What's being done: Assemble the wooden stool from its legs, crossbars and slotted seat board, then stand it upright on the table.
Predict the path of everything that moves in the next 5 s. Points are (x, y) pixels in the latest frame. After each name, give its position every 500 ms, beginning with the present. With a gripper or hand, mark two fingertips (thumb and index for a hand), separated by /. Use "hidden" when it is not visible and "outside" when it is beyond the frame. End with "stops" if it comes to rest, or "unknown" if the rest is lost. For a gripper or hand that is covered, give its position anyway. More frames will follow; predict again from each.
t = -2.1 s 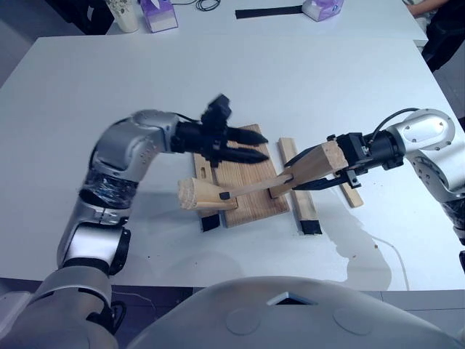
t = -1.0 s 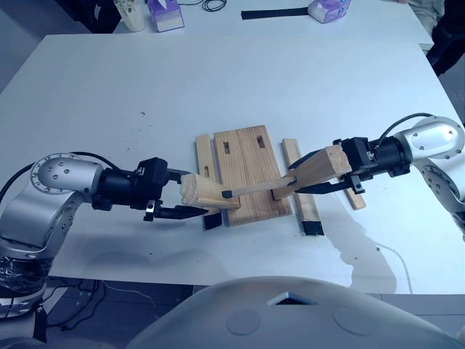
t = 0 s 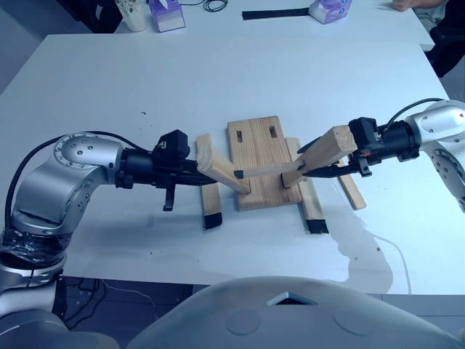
slotted wooden leg with black tip: (208, 181) (208, 181) (207, 181) (206, 181) (206, 181) (193, 175) (195, 174) (193, 172) stops
slotted wooden leg with black tip: (305, 185) (305, 186) (306, 186) (307, 187) (307, 187) (318, 186) (304, 185) (304, 185) (310, 184) (327, 184) (340, 179)
short wooden crossbar: (347, 183) (347, 183) (347, 183) (347, 183) (347, 183) (347, 183) (347, 183) (347, 183) (347, 183) (347, 183) (358, 180)
left gripper: (217, 168)/(219, 180) (214, 153)/(217, 162) (214, 161)/(217, 173) (215, 170)/(218, 183) (215, 178)/(219, 193) (199, 174)/(203, 188) (201, 173)/(206, 188) (200, 168)/(205, 182) (201, 162)/(206, 177) (195, 159)/(202, 173) (195, 159)/(203, 172)
right gripper: (297, 152)/(302, 174) (288, 170)/(286, 198) (295, 171)/(294, 199) (303, 172)/(301, 200) (311, 173)/(308, 201) (325, 176)/(323, 206) (307, 168)/(303, 196) (299, 161)/(295, 188) (302, 161)/(297, 188) (321, 167)/(314, 196) (330, 153)/(321, 181)

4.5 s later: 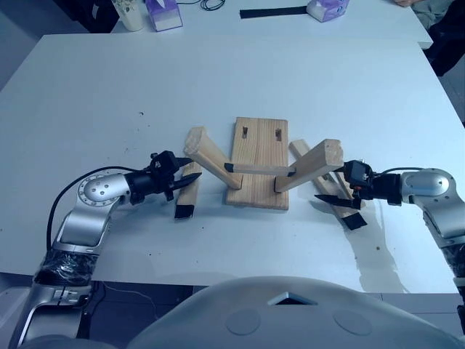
partly assembled wooden stool: (262, 164) (262, 164) (262, 164) (262, 164) (262, 164) (261, 159) (261, 150) (261, 149) (260, 153) (265, 154) (272, 147)
slotted wooden leg with black tip: (191, 172) (191, 172) (191, 172) (185, 170) (182, 168) (182, 168) (174, 165) (161, 162) stops
slotted wooden leg with black tip: (327, 184) (340, 179) (353, 175) (358, 173) stops
short wooden crossbar: (347, 183) (358, 180) (368, 176) (372, 174) stops
left gripper: (195, 159)/(202, 173) (195, 159)/(203, 172) (195, 158)/(204, 171) (191, 156)/(198, 169) (208, 174)/(213, 188) (231, 184)/(235, 200) (224, 160)/(230, 173) (210, 139)/(218, 150) (208, 160)/(216, 172) (227, 195)/(233, 210) (234, 179)/(239, 192)
right gripper: (321, 167)/(314, 196) (330, 153)/(321, 181) (339, 139)/(328, 166) (337, 126)/(324, 150) (310, 106)/(296, 131) (290, 98)/(280, 124) (293, 117)/(293, 145) (292, 142)/(295, 170) (298, 115)/(293, 144) (300, 97)/(293, 125) (301, 110)/(298, 137)
human hand: (394, 1)/(397, 5) (394, 1)/(398, 5) (394, 1)/(398, 5) (394, 1)/(398, 5) (395, 1)/(399, 4) (396, 1)/(400, 4) outside (416, 1)/(412, 4) (420, 1)/(417, 5) (420, 5)/(419, 11) outside

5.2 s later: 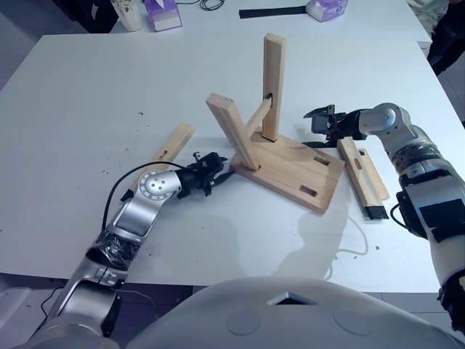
partly assembled wooden stool: (275, 142) (267, 149) (265, 150) stops
slotted wooden leg with black tip: (358, 173) (358, 173) (358, 173) (358, 173) (358, 173) (358, 173) (358, 173) (352, 174) (348, 174) stops
short wooden crossbar: (373, 174) (373, 174) (373, 174) (373, 174) (373, 174) (373, 174) (373, 174) (368, 176) (368, 177) (375, 150) (391, 84)
left gripper: (228, 159)/(235, 171) (220, 138)/(227, 151) (221, 147)/(227, 159) (222, 155)/(228, 168) (222, 164)/(229, 177) (185, 142)/(196, 153) (158, 132)/(174, 137) (162, 134)/(178, 140) (164, 137)/(179, 143) (170, 127)/(185, 135) (183, 101)/(200, 112)
right gripper: (303, 117)/(302, 143) (293, 130)/(296, 156) (292, 139)/(293, 166) (291, 148)/(291, 176) (291, 157)/(288, 186) (376, 122)/(344, 149) (417, 161)/(379, 165) (397, 165)/(363, 174) (383, 172)/(357, 181) (386, 154)/(367, 158) (403, 93)/(386, 98)

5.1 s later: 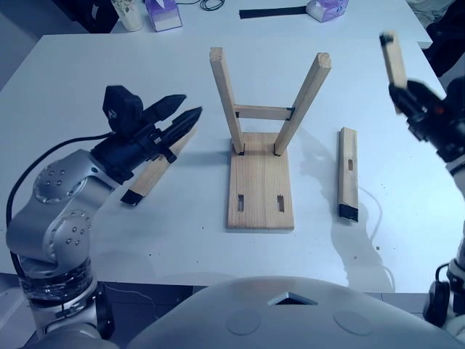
slotted wooden leg with black tip: (158, 164) (158, 164) (158, 164) (158, 164) (158, 164) (158, 164) (163, 166) (182, 174) stops
short wooden crossbar: (395, 71) (317, 65) (277, 100) (266, 112) (246, 117) (205, 121) (128, 136) (148, 174) (160, 155) (169, 141) (166, 151)
left gripper: (186, 95)/(203, 108) (244, 76)/(261, 102) (272, 77)/(289, 115) (288, 95)/(299, 126) (266, 104)/(273, 125) (220, 111)/(226, 126) (137, 127)/(146, 138) (159, 165)/(164, 177) (171, 146)/(175, 159) (181, 134)/(183, 147) (177, 144)/(179, 156)
right gripper: (407, 81)/(389, 87) (331, 73)/(321, 89) (293, 107)/(291, 127) (283, 115)/(282, 137) (283, 121)/(281, 144) (287, 128)/(284, 152) (302, 133)/(294, 153) (305, 136)/(296, 156) (302, 137)/(293, 157) (299, 138)/(291, 159) (297, 142)/(288, 161)

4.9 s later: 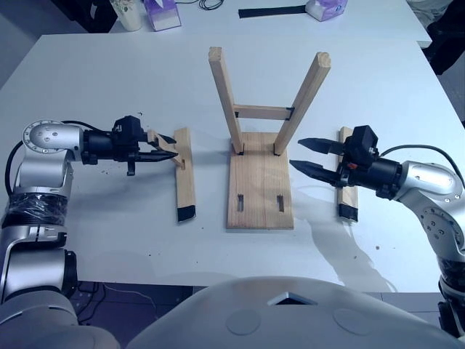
slotted wooden leg with black tip: (185, 174) (181, 177) (190, 185) stops
short wooden crossbar: (166, 149) (167, 158) (178, 162) (182, 164) (182, 170) stops
left gripper: (177, 142)/(179, 154) (181, 153)/(182, 165) (190, 158)/(191, 170) (195, 158)/(196, 171) (195, 166)/(198, 185) (185, 148)/(191, 173) (182, 106)/(194, 137) (191, 97)/(203, 122) (205, 129)/(216, 152) (211, 171)/(221, 197) (210, 202)/(221, 229)
right gripper: (297, 142)/(288, 161) (297, 142)/(288, 161) (295, 144)/(287, 164) (295, 144)/(288, 164) (293, 145)/(286, 165) (294, 144)/(287, 164) (296, 145)/(288, 165) (295, 145)/(288, 165) (295, 147)/(288, 168) (298, 149)/(290, 170) (301, 152)/(292, 172)

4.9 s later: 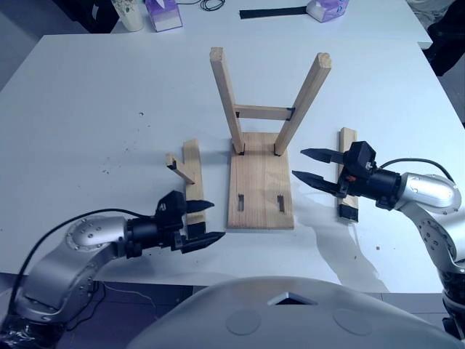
slotted wooden leg with black tip: (193, 189) (186, 184) (179, 178) (179, 178) (174, 174) (169, 120) (178, 24) (274, 62) (292, 76) (302, 81) (325, 85)
short wooden crossbar: (179, 170) (175, 163) (170, 156) (169, 156) (161, 153) (141, 101) (117, 5) (180, 26) (192, 52) (200, 64) (233, 72)
left gripper: (215, 205)/(225, 233) (188, 191)/(202, 214) (161, 177)/(179, 194) (168, 179)/(190, 188) (163, 180)/(180, 185) (157, 134)/(176, 140) (159, 53)/(178, 68) (228, 92)/(244, 122) (237, 109)/(253, 139) (240, 117)/(257, 148) (218, 120)/(235, 149)
right gripper: (300, 151)/(292, 172) (302, 154)/(293, 174) (304, 157)/(294, 177) (306, 154)/(296, 173) (304, 156)/(294, 174) (307, 135)/(296, 155) (310, 79)/(303, 107) (290, 63)/(297, 105) (272, 79)/(277, 115) (262, 85)/(264, 117) (286, 89)/(286, 119)

